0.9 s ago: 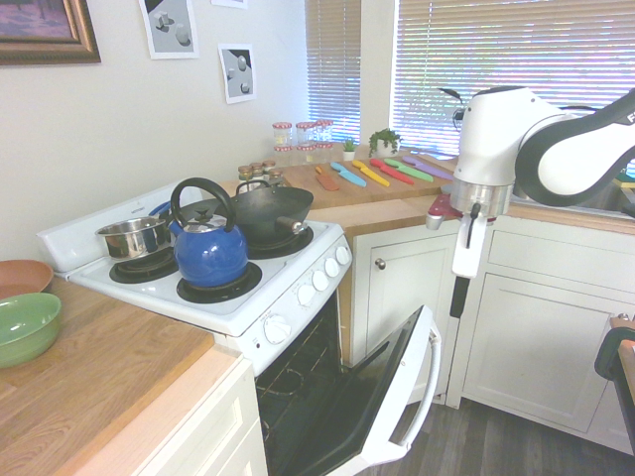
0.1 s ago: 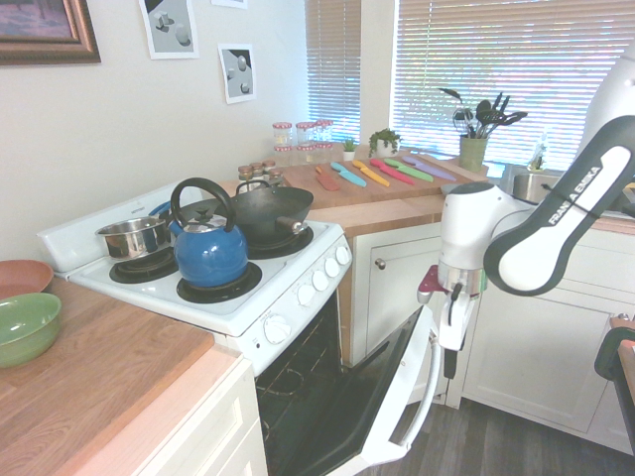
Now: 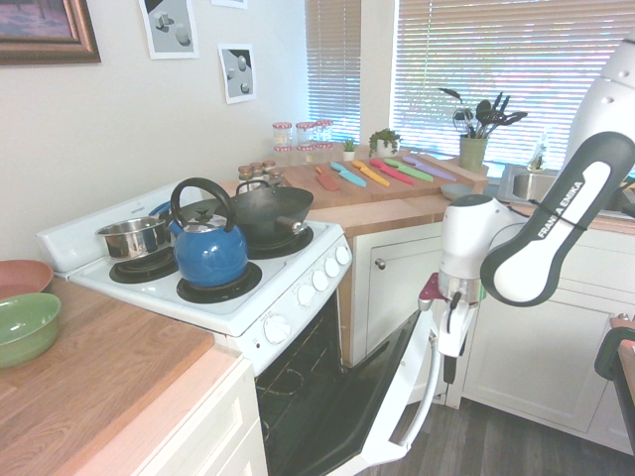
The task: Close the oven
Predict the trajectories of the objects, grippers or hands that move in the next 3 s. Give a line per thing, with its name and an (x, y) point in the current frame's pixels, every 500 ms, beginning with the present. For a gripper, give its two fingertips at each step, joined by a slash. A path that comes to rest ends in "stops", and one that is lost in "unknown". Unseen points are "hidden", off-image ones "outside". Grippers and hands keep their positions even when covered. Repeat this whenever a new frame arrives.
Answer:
white oven door: (369, 408) (369, 408) (369, 408) (356, 408) (337, 407) (318, 400) (309, 397)
robot gripper: (449, 383)/(451, 356) (446, 407)/(449, 379) (427, 412)/(432, 383) (397, 404)/(405, 376) (364, 402)/(376, 374) (319, 378)/(335, 351) (297, 365)/(315, 338)

